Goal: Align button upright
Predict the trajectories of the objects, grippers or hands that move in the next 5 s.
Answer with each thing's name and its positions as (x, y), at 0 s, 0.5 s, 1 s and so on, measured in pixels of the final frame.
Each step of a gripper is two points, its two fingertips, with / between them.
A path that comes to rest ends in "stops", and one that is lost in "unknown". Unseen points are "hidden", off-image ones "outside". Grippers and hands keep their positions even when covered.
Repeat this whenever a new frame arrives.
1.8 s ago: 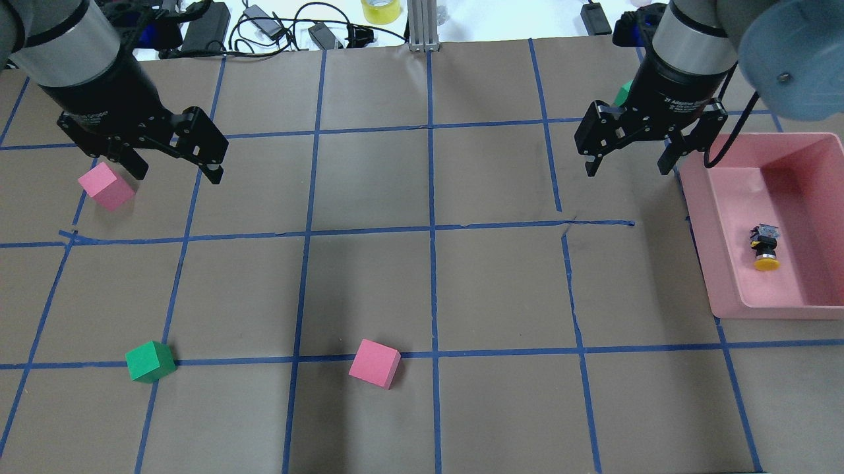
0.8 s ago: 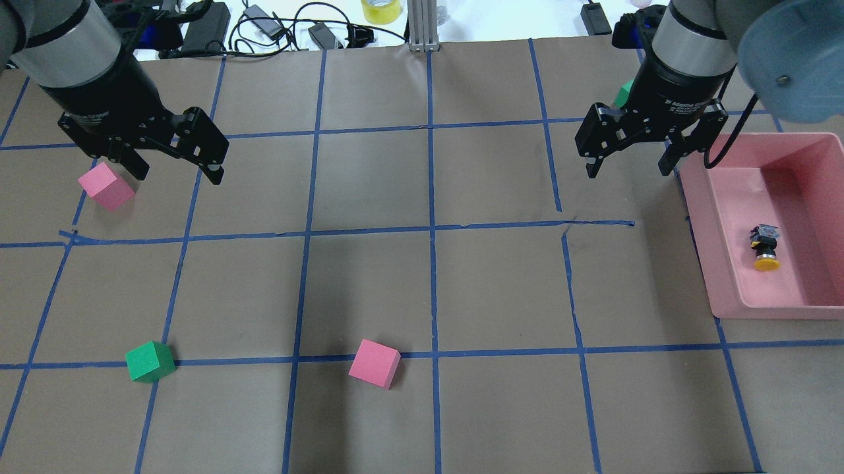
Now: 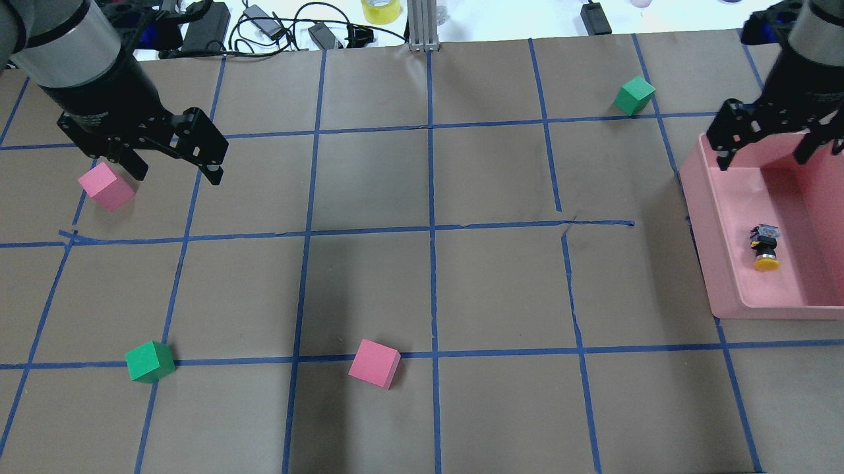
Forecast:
yellow-capped black push button: (765, 248) (765, 248) (765, 248) (765, 248) (765, 248) (770, 240) (779, 223) (791, 198) (759, 170) (644, 160) (544, 169)
robot's right gripper: (726, 166)/(798, 161) (792, 185)/outside (765, 212)/(824, 220) (747, 230)/(802, 238) (736, 240)/(789, 249) (740, 251)/(773, 256) (768, 234)/(789, 237) (781, 215)/(802, 218) (757, 177)/(780, 178) (632, 168)/(652, 167) (526, 178)/(544, 176)

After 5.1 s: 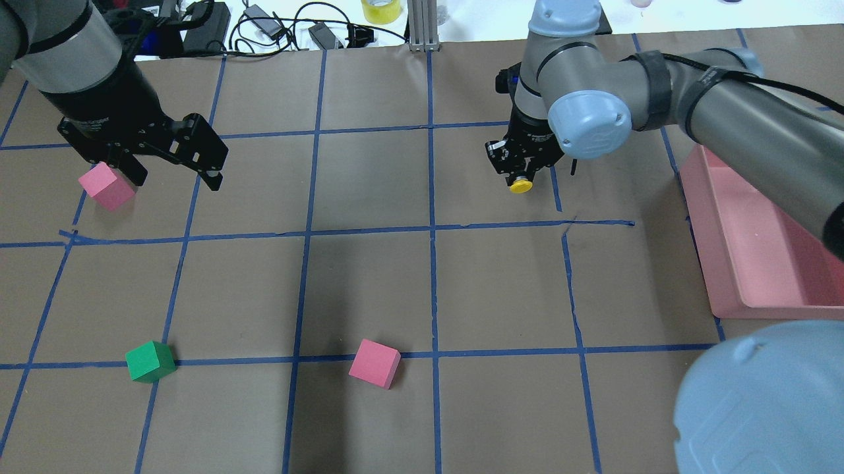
yellow-capped black push button: (520, 172) (482, 185) (461, 192) (443, 200) (428, 206) (419, 205) stops
robot's right gripper: (510, 182)/(527, 180) (473, 194)/(490, 193) (452, 201)/(468, 200) (433, 209)/(449, 209) (421, 215)/(437, 215) (413, 213)/(429, 214) (410, 212)/(425, 212) (409, 213)/(427, 213) (408, 213)/(428, 213) (403, 206)/(433, 207) (402, 195)/(439, 196)

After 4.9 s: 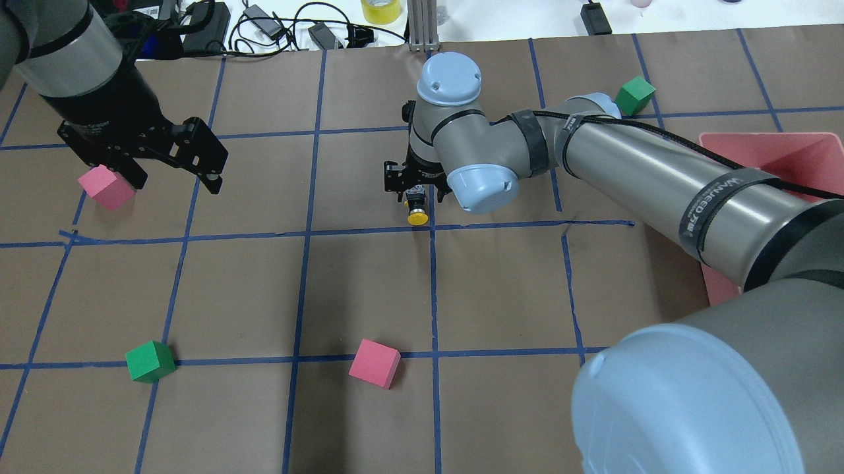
robot's left gripper: (145, 184)/(215, 188) (145, 184)/(215, 188) (146, 184)/(216, 188) (159, 183)/(226, 186) (196, 203)/(258, 205) (286, 207)/(340, 203) (339, 207)/(386, 198) (373, 207)/(419, 199) (393, 217)/(436, 209) (397, 219)/(437, 213) (398, 220)/(437, 216)
robot's right gripper: (402, 198)/(438, 199) (408, 187)/(449, 189) (432, 179)/(478, 182) (462, 171)/(510, 172) (529, 159)/(583, 160) (564, 166)/(629, 165) (585, 181)/(654, 177) (598, 182)/(667, 175) (595, 182)/(664, 174) stops

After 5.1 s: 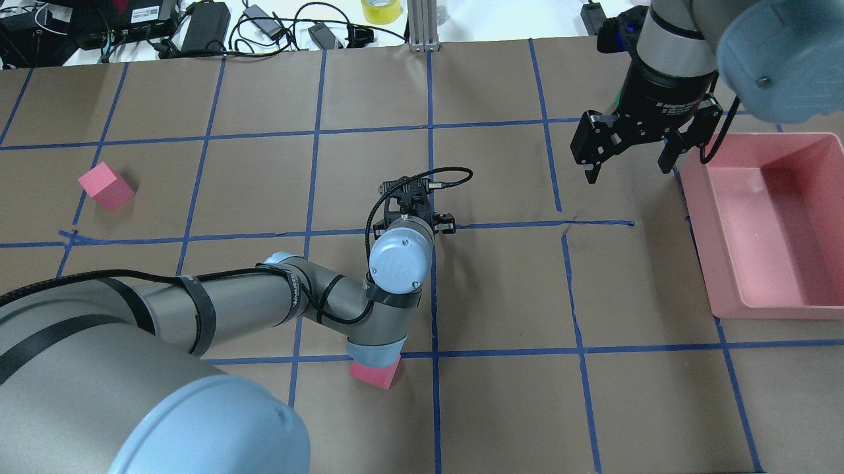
robot's left gripper: (400, 220)/(435, 216) (409, 215)/(428, 213) (414, 192)/(434, 189) (429, 215)/(450, 207) (430, 227)/(448, 214) (430, 232)/(446, 217) (433, 230)/(449, 215) (430, 235)/(450, 215) (416, 226)/(449, 194) (377, 178)/(422, 143) (298, 159)/(364, 135)

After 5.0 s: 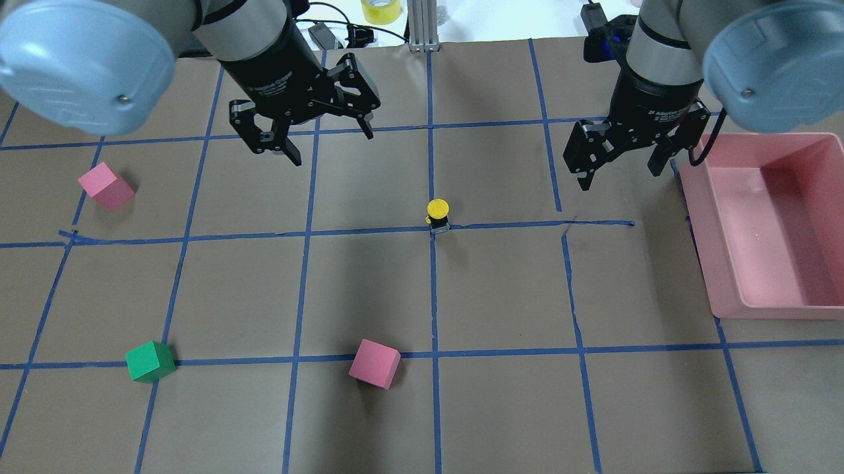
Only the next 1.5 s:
robot's left gripper: (299, 159)/(364, 134) (238, 144)/(311, 139) (189, 115)/(260, 108) (188, 108)/(257, 98)
robot's right gripper: (584, 185)/(649, 172) (584, 185)/(649, 173) (586, 166)/(651, 154) (586, 167)/(651, 155)

